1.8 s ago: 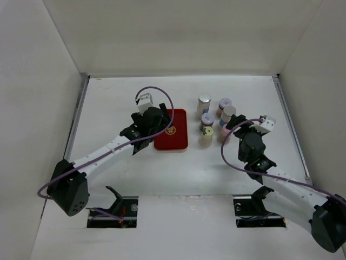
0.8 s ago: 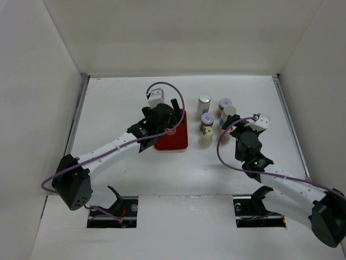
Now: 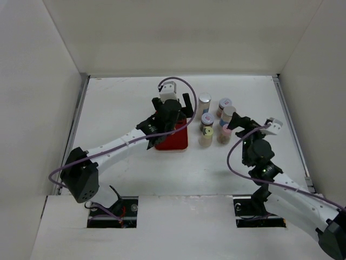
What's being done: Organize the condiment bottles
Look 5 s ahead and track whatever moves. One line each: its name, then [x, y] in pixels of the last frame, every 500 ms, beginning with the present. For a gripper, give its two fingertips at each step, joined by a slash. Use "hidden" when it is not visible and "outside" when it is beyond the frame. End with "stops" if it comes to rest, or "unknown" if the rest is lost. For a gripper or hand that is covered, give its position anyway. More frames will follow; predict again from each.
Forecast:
tall silver-lidded bottle: [203, 106] [203, 106] [203, 106] hidden hidden hidden hidden [163, 110] stops
robot's left gripper: [170, 106]/[190, 104] [174, 104]/[195, 105] [188, 100]/[207, 101] [195, 98]/[213, 100] [200, 96]/[211, 98] [176, 87]/[187, 88] [153, 99]/[164, 98] [156, 101]/[167, 100] [149, 103]/[168, 100] [126, 135]/[144, 127] [128, 149]/[143, 140]
robot's right gripper: [235, 112]/[251, 119] [247, 97]/[251, 99] [243, 114]/[253, 120] [249, 113]/[259, 121] [248, 113]/[258, 121] [247, 113]/[258, 121] [246, 113]/[257, 121] [245, 113]/[256, 121] [244, 113]/[255, 121] [230, 113]/[235, 114] [200, 127]/[217, 126]

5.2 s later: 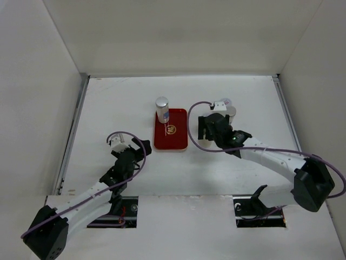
yellow-capped shaker: [206, 136] [189, 127] [172, 117] [163, 123] [163, 123] [163, 123] [163, 123] [163, 123] [163, 123] hidden hidden
pink-capped shaker: hidden hidden [225, 134] [225, 134] [225, 134] [225, 134] [225, 134] [223, 134] [199, 134] [170, 136] [162, 138]
robot's right gripper: [200, 130]/[216, 129] [202, 131]/[212, 130] [171, 112]/[181, 110] [160, 120]/[169, 117] [157, 121]/[170, 117] [174, 120]/[190, 116] [220, 124]/[238, 127] [221, 126]/[231, 128] [192, 124]/[203, 123] [156, 131]/[165, 128] [154, 133]/[168, 128]

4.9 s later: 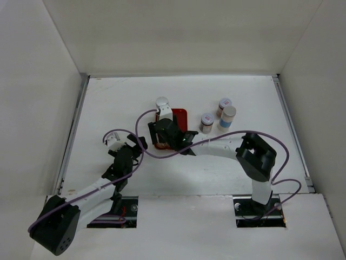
short dark jar with white lid: [207, 122] hidden [207, 122] [207, 122] [194, 115] [182, 112] stops
robot's right gripper: [153, 133]/[168, 128] [190, 116]/[208, 116] [201, 121]/[218, 122] [201, 118]/[213, 119] [189, 110]/[202, 110] [175, 111]/[187, 109] [172, 108]/[186, 106] [197, 99]/[209, 99] [218, 95]/[235, 96] [219, 101]/[236, 102] [220, 102]/[232, 103]

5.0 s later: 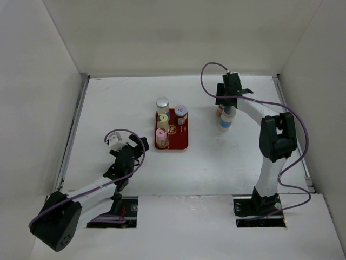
short brown jar with white lid: [224, 107] [219, 89] [182, 123] [180, 125] [180, 125] [180, 125] [180, 125] [180, 125] hidden hidden [180, 125]
tall white bottle with blue band: [227, 118] [227, 118] [227, 118] [227, 118] [227, 118] [227, 118] [218, 121] [193, 129] [178, 133] stops
robot's right gripper: [220, 102]/[232, 103] [214, 84]/[227, 85] [176, 118]/[188, 115] [174, 120]/[185, 117] [172, 117]/[187, 113] [222, 101]/[241, 104] [222, 111]/[233, 113] [191, 121]/[204, 120] [171, 128]/[183, 125] [169, 127]/[186, 122] [203, 117]/[223, 118]

